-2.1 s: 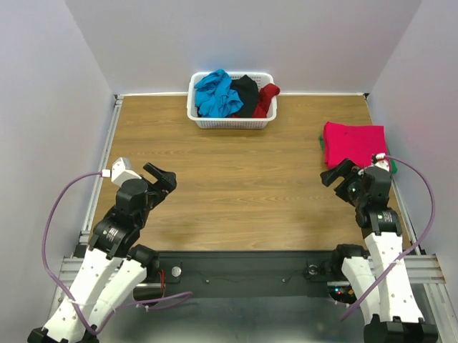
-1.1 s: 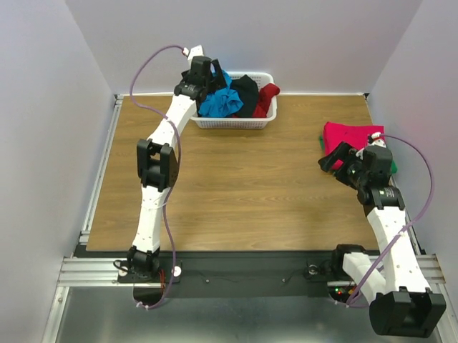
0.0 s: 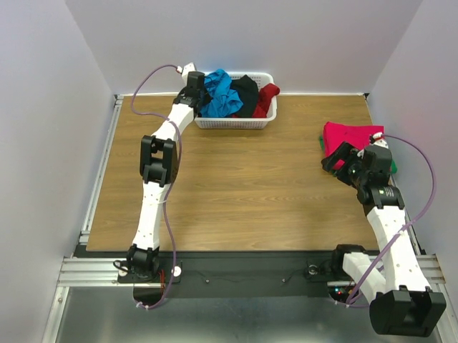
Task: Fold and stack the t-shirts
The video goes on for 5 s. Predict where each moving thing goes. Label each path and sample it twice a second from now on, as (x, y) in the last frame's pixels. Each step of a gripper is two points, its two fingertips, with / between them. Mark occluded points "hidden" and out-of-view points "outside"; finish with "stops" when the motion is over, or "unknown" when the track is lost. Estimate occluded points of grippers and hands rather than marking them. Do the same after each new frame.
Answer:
blue t-shirt: (218, 95) (222, 81) (233, 122) (238, 180) (239, 205) (239, 205) (239, 205) (240, 205) (238, 201) (231, 183) (223, 159)
left gripper: (210, 99)/(208, 101) (215, 67)/(213, 70) (218, 63)/(217, 67) (231, 101)/(225, 106) (227, 142)/(216, 149) (195, 188)/(184, 199) (199, 215)/(187, 226) (196, 213)/(191, 219) (197, 197)/(194, 201) (187, 167)/(184, 170) (147, 146)/(147, 149)
right gripper: (324, 165)/(338, 176) (324, 165)/(338, 176) (325, 167)/(340, 178) (323, 170)/(339, 182) (311, 176)/(330, 185) (280, 179)/(297, 182) (251, 172)/(263, 171) (252, 168)/(258, 168) (262, 164)/(266, 164) (289, 154)/(292, 156) (325, 138)/(327, 142)

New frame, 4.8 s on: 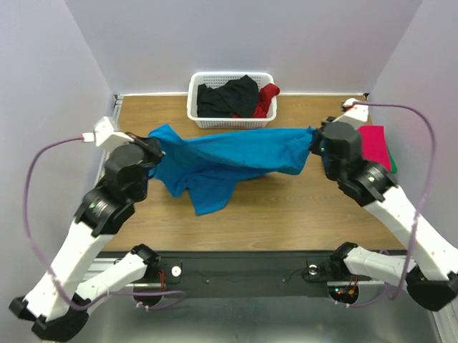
blue t-shirt: (222, 159) (226, 159) (221, 183) (218, 207) (224, 212) (224, 212) (227, 208) (230, 202) (231, 198) (231, 198) (234, 181)
left gripper: (164, 152)/(162, 156) (122, 136)/(124, 139) (150, 128)/(150, 132) (184, 128)/(178, 135) (188, 153)/(174, 164) (188, 177)/(173, 190) (189, 182)/(173, 196) (190, 170)/(174, 184) (191, 162)/(174, 175) (194, 162)/(175, 176) (197, 139)/(180, 152)
right gripper: (311, 146)/(313, 151) (345, 125)/(347, 130) (325, 141)/(327, 146) (293, 160)/(299, 166) (278, 173)/(288, 178) (276, 186)/(284, 188) (282, 176)/(288, 178) (292, 150)/(300, 153) (290, 150)/(304, 154) (281, 179)/(296, 182) (284, 155)/(298, 159)

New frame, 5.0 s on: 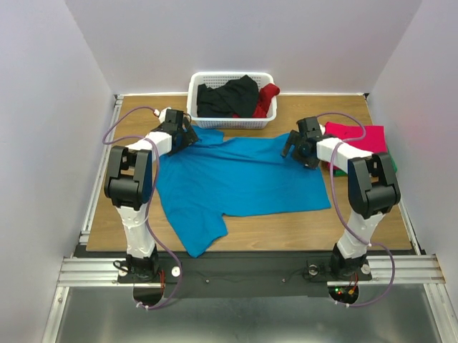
left gripper: (197, 139)/(180, 152) (190, 138)/(174, 150) (193, 153)/(176, 167) (196, 168)/(177, 183) (188, 181)/(168, 200) (181, 200)/(159, 226) (186, 209)/(170, 226) (187, 214)/(178, 224) (184, 213)/(180, 218) (183, 210)/(180, 214) (183, 208)/(180, 212)
right gripper: (284, 155)/(298, 159) (290, 152)/(303, 157) (288, 168)/(303, 173) (287, 184)/(303, 190) (288, 183)/(304, 189) (290, 181)/(306, 188) (290, 183)/(306, 190) (291, 185)/(306, 192) (298, 189)/(311, 197) (305, 192)/(315, 199) (310, 193)/(315, 197)

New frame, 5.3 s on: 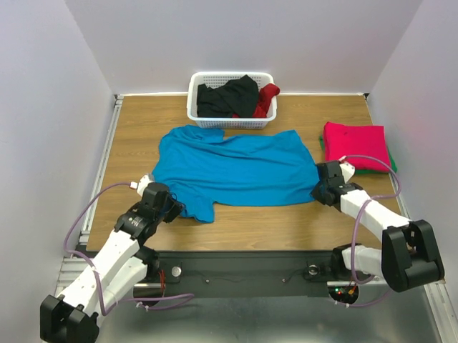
blue t-shirt: (233, 172) (233, 160) (239, 166) (247, 196) (247, 227) (242, 219) (239, 201) (239, 199) (238, 201) (239, 204) (239, 206)
left gripper: (183, 207)/(180, 211) (164, 163)/(162, 167) (112, 148)/(113, 153) (92, 159)/(94, 164) (169, 147)/(168, 152) (182, 137)/(181, 141) (181, 124)/(180, 127) (180, 137)/(179, 141) (178, 154)/(177, 157) (177, 172)/(176, 175) (180, 192)/(178, 195)
right gripper: (313, 193)/(316, 197) (335, 146)/(337, 151) (396, 124)/(397, 129) (424, 134)/(425, 139) (345, 143)/(345, 149) (317, 142)/(318, 147) (308, 131)/(310, 134) (310, 135)/(312, 139) (313, 142)/(314, 146) (317, 146)/(318, 150) (317, 159)/(319, 163)

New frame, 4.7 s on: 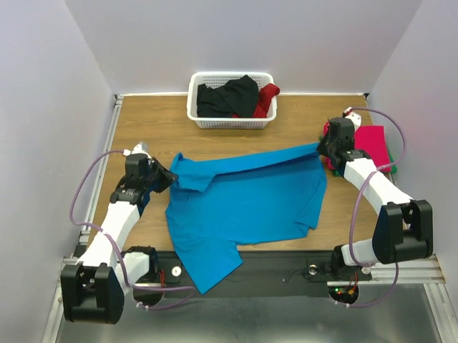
blue t-shirt: (239, 204) (238, 207) (238, 207) (238, 207) (237, 206) (236, 205) (236, 204) (235, 203) (235, 201) (233, 193) (230, 185)
left gripper: (177, 177)/(175, 179) (181, 199)/(180, 202) (182, 180)/(173, 188) (184, 168)/(170, 179) (180, 167)/(172, 175) (175, 165)/(170, 171) (174, 156)/(163, 166) (173, 148)/(156, 162) (184, 150)/(166, 164) (185, 145)/(166, 158) (183, 146)/(166, 159)
right gripper: (318, 147)/(319, 151) (317, 165)/(319, 169) (309, 156)/(317, 161) (302, 151)/(313, 156) (302, 152)/(310, 156) (302, 152)/(307, 155) (302, 151)/(307, 154) (303, 151)/(308, 154) (303, 152)/(308, 155) (302, 149)/(310, 152) (303, 153)/(315, 158)

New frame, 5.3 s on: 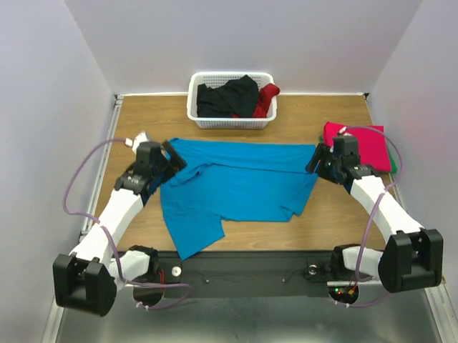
blue t-shirt: (230, 185) (230, 185) (230, 178) (229, 170) stops
left gripper: (185, 165)/(168, 179) (193, 182)/(172, 199) (194, 169)/(174, 186) (194, 172)/(174, 191) (197, 197)/(176, 219) (199, 217)/(180, 240) (196, 217)/(186, 232) (191, 216)/(185, 223) stops
right gripper: (308, 170)/(321, 176) (303, 174)/(316, 180) (301, 166)/(314, 171) (301, 160)/(314, 166) (301, 161)/(315, 167) (301, 162)/(316, 169) (301, 165)/(316, 172) (296, 175)/(311, 181) (276, 192)/(289, 195) (274, 191)/(285, 194) (279, 191)/(288, 194)

